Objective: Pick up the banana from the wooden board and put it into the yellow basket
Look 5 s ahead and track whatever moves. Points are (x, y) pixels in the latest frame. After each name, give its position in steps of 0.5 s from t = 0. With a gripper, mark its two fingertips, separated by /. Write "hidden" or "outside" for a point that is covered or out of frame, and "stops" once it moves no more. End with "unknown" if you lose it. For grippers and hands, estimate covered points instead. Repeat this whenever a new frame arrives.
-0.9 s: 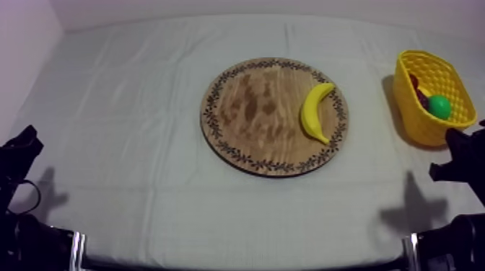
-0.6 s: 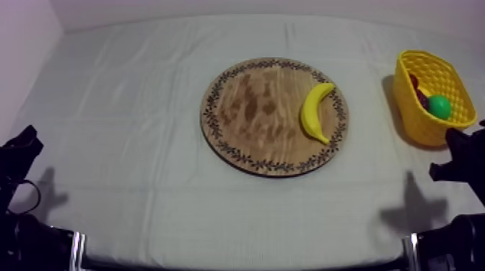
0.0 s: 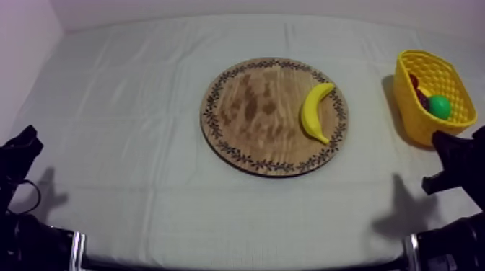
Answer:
yellow banana: (313, 113) (313, 113) (313, 113) (313, 113) (313, 113) (313, 113) (313, 113) (313, 113) (313, 113) (313, 114) (322, 97)
robot's right gripper: (438, 135)/(438, 135) (427, 128)/(427, 128) (415, 70)/(415, 70) (375, 47)/(375, 47) (348, 46)/(360, 45) (332, 50)/(377, 48) (307, 86)/(358, 80) (290, 101)/(337, 96) (287, 111)/(330, 105) (295, 108)/(320, 106) (300, 106)/(318, 104)

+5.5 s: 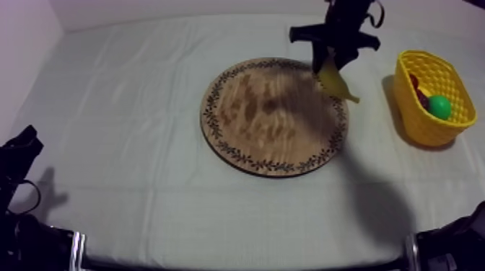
yellow banana: (333, 76) (368, 62) (403, 48) (450, 53) (467, 70) (445, 96) (436, 101) (432, 101) stops
robot's right gripper: (314, 68)/(333, 66) (332, 24)/(352, 22) (369, 25)/(388, 23) (439, 35)/(455, 36) (451, 51)/(467, 52) (433, 84)/(450, 84) (416, 85)/(454, 88) (426, 78)/(464, 82) (443, 84)/(475, 86) (450, 114)/(475, 113) (451, 145)/(454, 144)

